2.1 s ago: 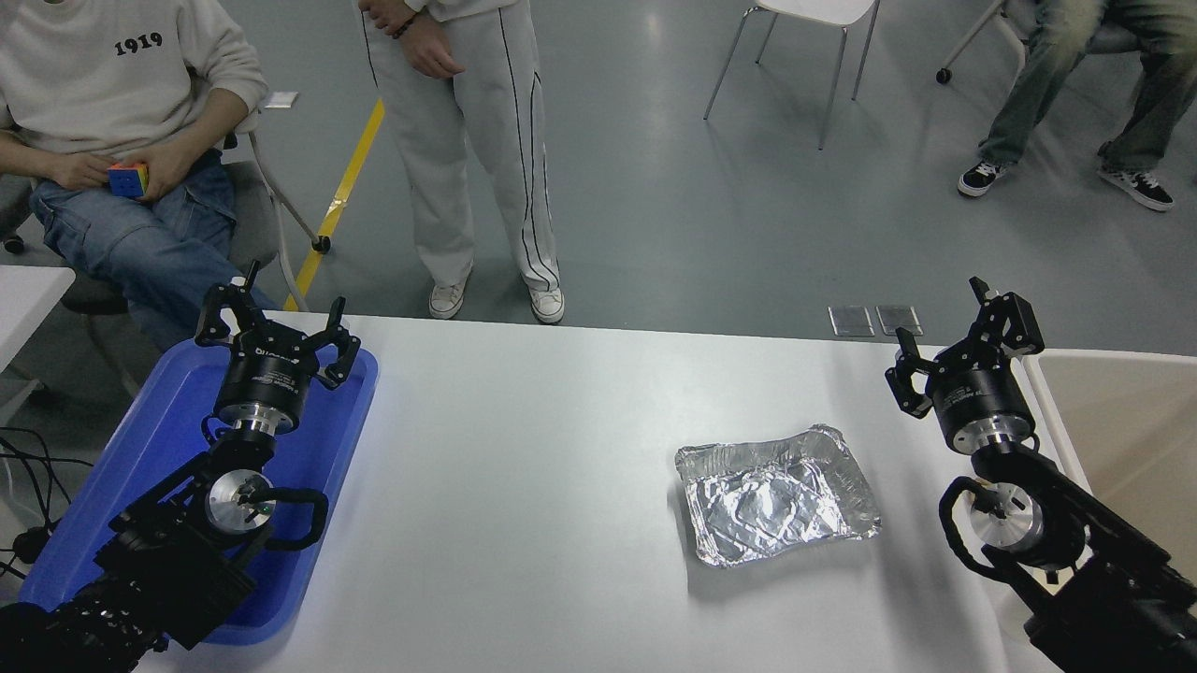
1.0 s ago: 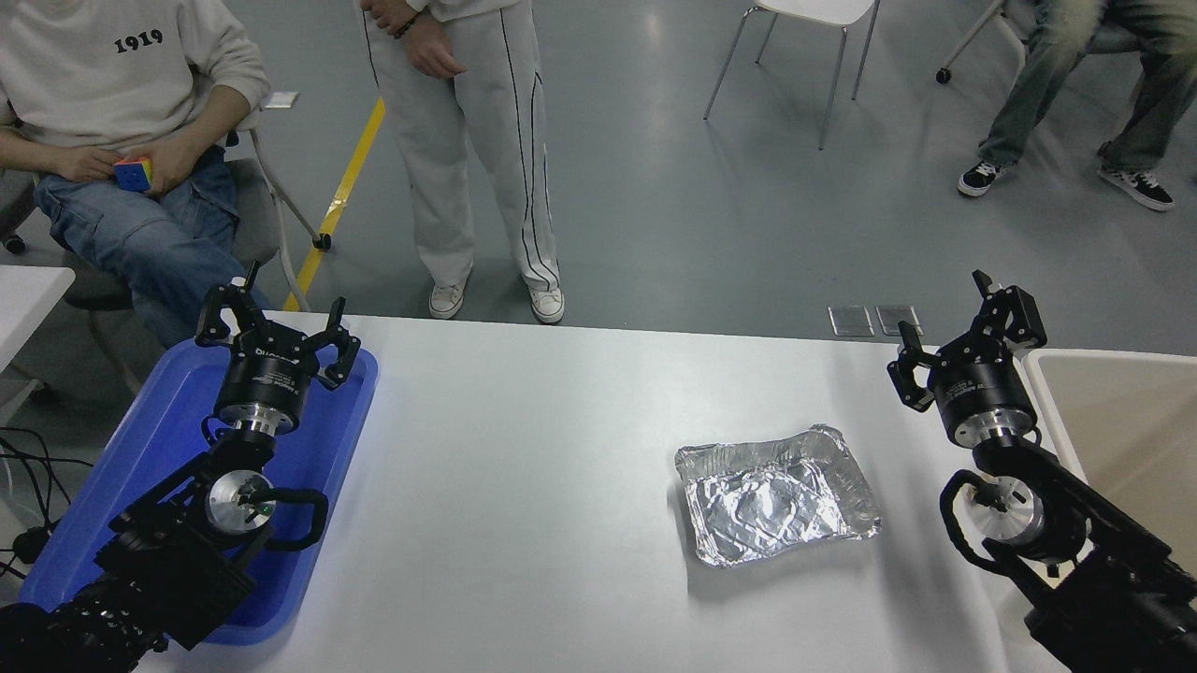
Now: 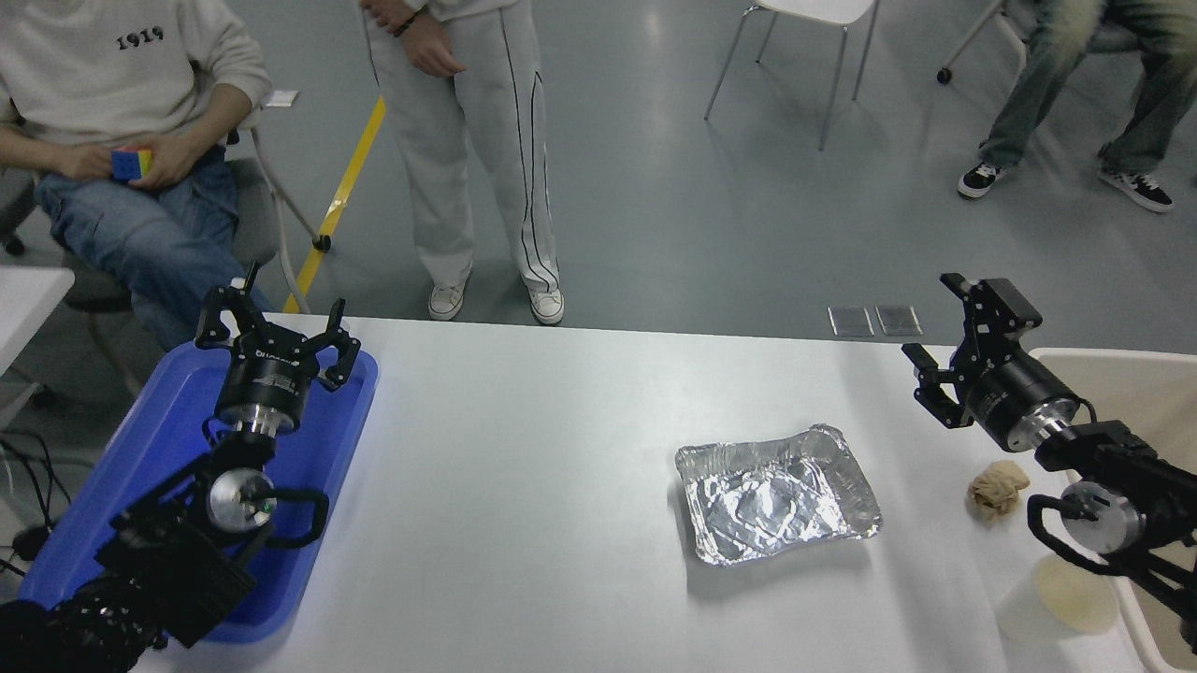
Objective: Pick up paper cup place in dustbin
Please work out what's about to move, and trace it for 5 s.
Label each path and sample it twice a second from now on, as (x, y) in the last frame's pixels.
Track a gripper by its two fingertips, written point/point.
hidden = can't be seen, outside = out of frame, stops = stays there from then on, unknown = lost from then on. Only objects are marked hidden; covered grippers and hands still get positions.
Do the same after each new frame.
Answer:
robot's right gripper: (948, 276)/(908, 339) (947, 303)/(960, 369) (981, 316)/(1034, 370) (1043, 329)/(1142, 346) (1107, 303)/outside outside outside (1173, 523)/outside (1114, 579)/outside (1080, 597)/(1167, 616) (1101, 614)/(1101, 614)

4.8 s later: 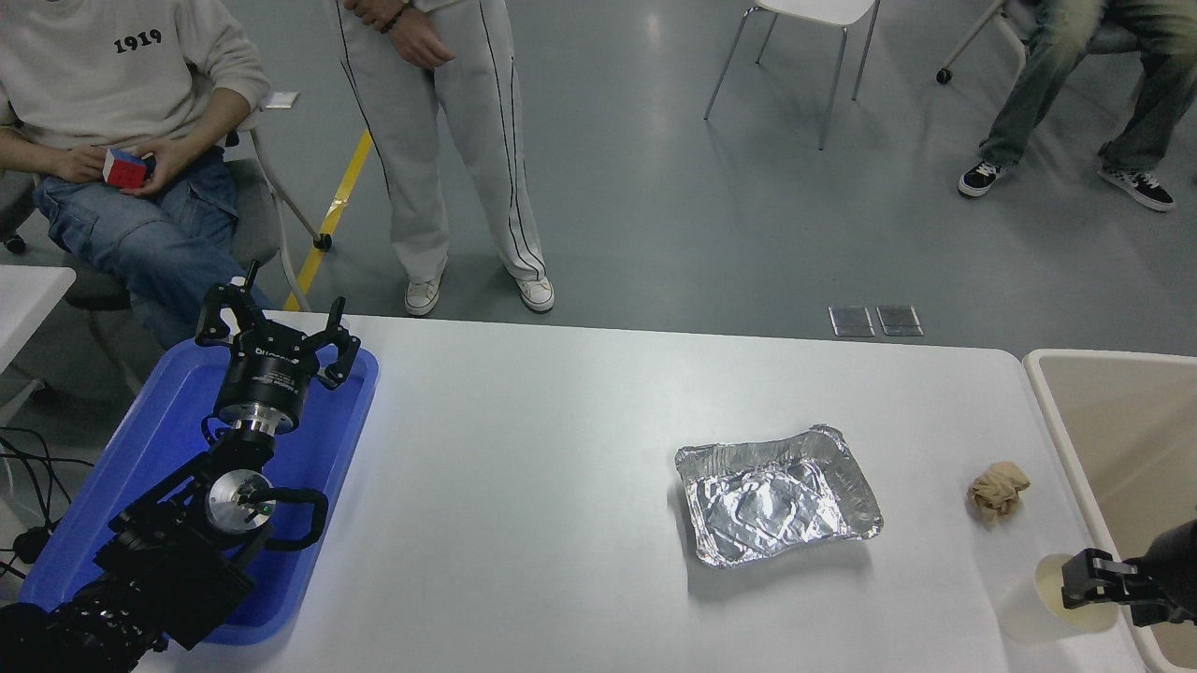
white paper cup: (1059, 600) (1055, 604) (1072, 569) (1100, 512) (1144, 417) (1183, 356) (1195, 367) (1195, 382) hidden (1195, 406) hidden
robot's right gripper: (1096, 609)/(1111, 613) (1094, 620)/(1094, 620) (1096, 597)/(1096, 597) (1155, 535)/(1155, 535) outside outside outside outside outside outside outside

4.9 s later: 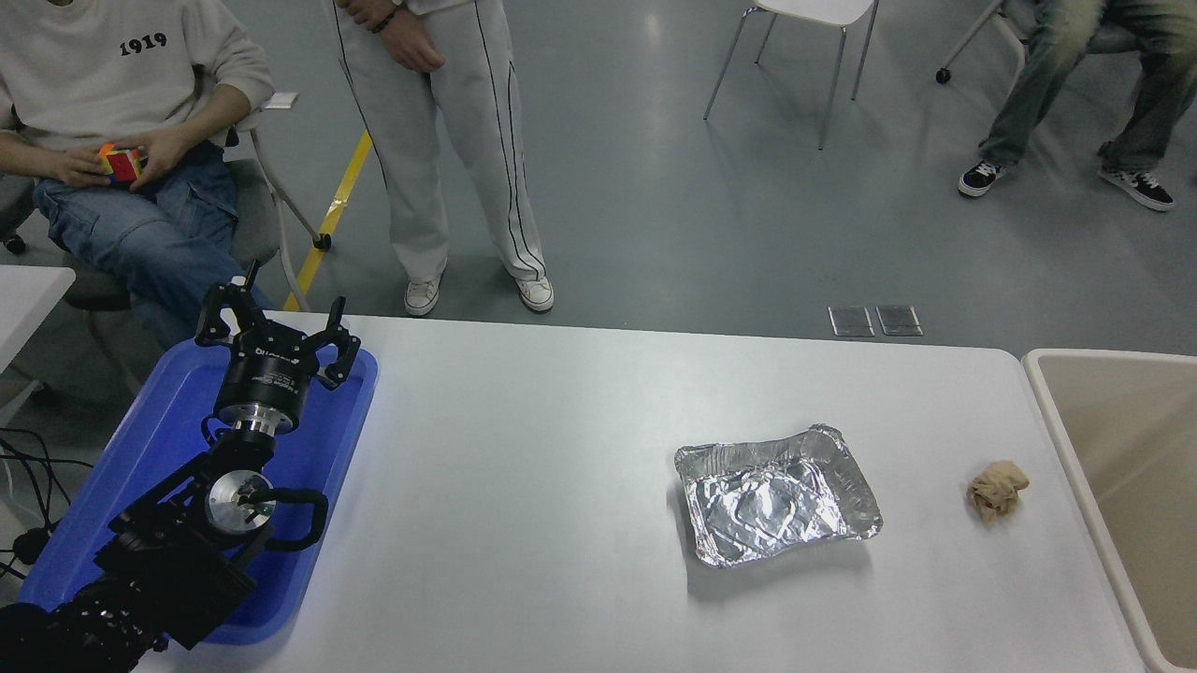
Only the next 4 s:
robot's right gripper: outside outside outside outside (1156, 495)/outside (1098, 492)/outside (1053, 426)/(1162, 440) (977, 355)/(1079, 355) (972, 320)/(1077, 313)

